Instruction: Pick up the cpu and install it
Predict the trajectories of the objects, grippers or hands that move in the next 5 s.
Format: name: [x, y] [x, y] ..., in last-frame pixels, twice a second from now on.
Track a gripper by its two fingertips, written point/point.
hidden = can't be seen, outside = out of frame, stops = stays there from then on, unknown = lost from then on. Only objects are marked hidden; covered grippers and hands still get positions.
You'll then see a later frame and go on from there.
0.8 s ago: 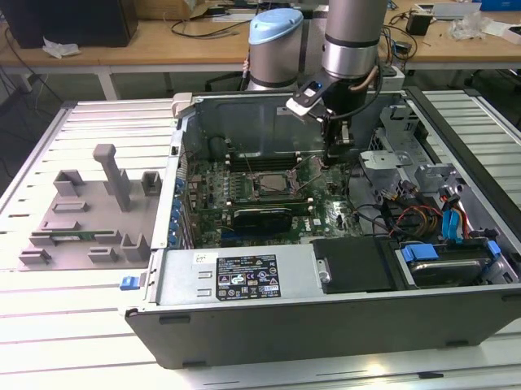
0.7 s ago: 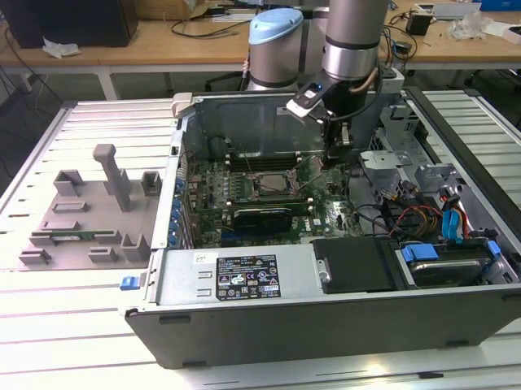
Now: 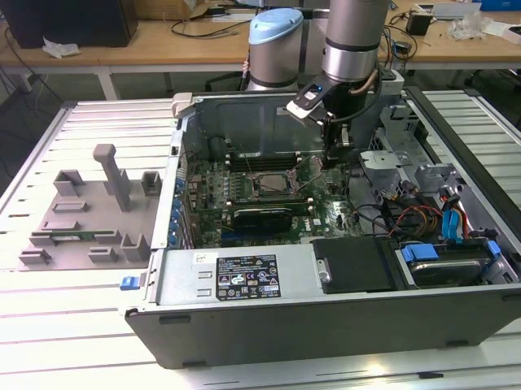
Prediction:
metal CPU socket load plate: [307, 172] [306, 172] [304, 171] [299, 170] [295, 170] [290, 170] [283, 174] [276, 179] stops
gripper: [329, 168]/[329, 168] [326, 168]/[326, 168] [322, 168]/[322, 168] [317, 168]/[317, 167] [310, 167]/[310, 167] [302, 167]/[302, 166] [297, 166]/[297, 166] [296, 166]/[296, 166] [294, 167]/[294, 166] [290, 167]/[290, 167] [286, 169]/[286, 169]

